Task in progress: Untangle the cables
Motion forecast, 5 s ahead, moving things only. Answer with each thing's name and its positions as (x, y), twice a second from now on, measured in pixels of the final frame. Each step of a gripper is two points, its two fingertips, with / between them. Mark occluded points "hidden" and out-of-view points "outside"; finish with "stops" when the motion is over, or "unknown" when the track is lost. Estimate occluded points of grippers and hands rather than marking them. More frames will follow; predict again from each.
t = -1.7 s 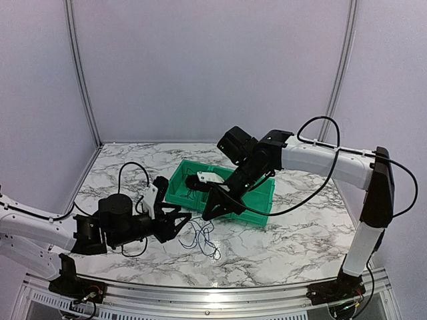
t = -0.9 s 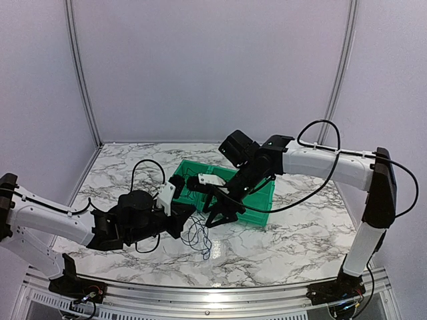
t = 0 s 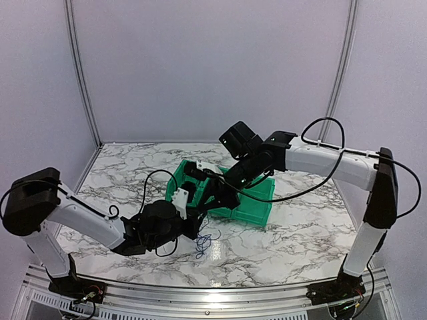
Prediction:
blue cable: (203, 236) (217, 173) (231, 138) (257, 107) (277, 96) (272, 140) (261, 171) (256, 194) (254, 203) stops
blue cable: (202, 240) (202, 234) (200, 233) (187, 236) (177, 238) (177, 236) (177, 236) (176, 236) (181, 233) (193, 229) (198, 229)
robot's left gripper: (202, 210)/(206, 212) (207, 219)/(210, 220) (206, 223)/(206, 224) (187, 233)/(188, 233) (180, 229)/(181, 230) (180, 226)/(181, 226) (179, 226)/(180, 226) (179, 226)/(180, 226) (182, 227)/(182, 227) (198, 218)/(199, 218) (202, 216)/(203, 216)
robot's right gripper: (199, 209)/(199, 209) (216, 139)/(216, 139) (260, 98)/(260, 98) (304, 50)/(304, 50) (300, 67)/(300, 67) (287, 117)/(287, 117) (281, 147)/(281, 147) (266, 178)/(266, 178) (261, 189)/(266, 179) (223, 211)/(223, 197) (208, 216)/(210, 208)

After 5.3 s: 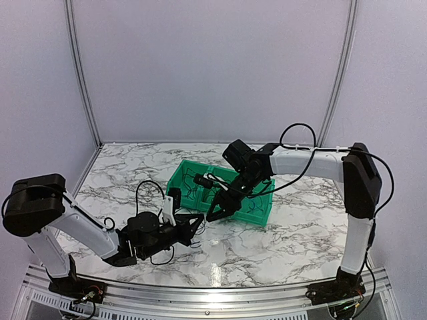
blue cable: (197, 229) (196, 230) (196, 232) (199, 230) (201, 229) (207, 230) (209, 231) (211, 228) (212, 224) (214, 212) (217, 199)
robot's left gripper: (202, 216)/(203, 217) (203, 212)/(206, 213) (176, 221)/(184, 221) (186, 229)/(198, 232) (190, 230)/(191, 231) (198, 223)/(199, 223) (199, 221)/(200, 221) (195, 215)/(198, 216) (198, 211)/(200, 211) (197, 203)/(198, 203) (203, 196)/(204, 196)
robot's right gripper: (208, 220)/(209, 217) (208, 219)/(208, 219) (211, 228)/(212, 220) (212, 241)/(212, 230) (212, 234)/(212, 223) (205, 201)/(208, 189) (206, 218)/(206, 206) (202, 214)/(202, 213) (202, 207)/(202, 207) (209, 204)/(209, 204) (218, 190)/(218, 190)

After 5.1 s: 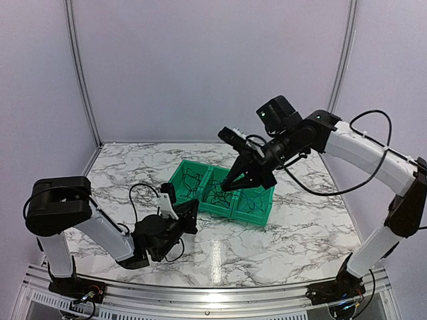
blue cable: (218, 195) (235, 165) (264, 147) (280, 140) (266, 156) (271, 159) (271, 153) (265, 166) (260, 189) (259, 199) (256, 202)
robot's left gripper: (194, 201)/(197, 201) (179, 210)/(183, 210) (167, 215)/(177, 214) stops
robot's right gripper: (223, 188)/(222, 188) (248, 152)/(248, 152) (287, 92)/(287, 92) (280, 103)/(280, 103) (276, 117)/(276, 117) (276, 126)/(276, 126) (278, 114)/(278, 114) (269, 132)/(269, 132) (263, 171)/(263, 171) (258, 190)/(258, 190) (252, 194)/(256, 188)

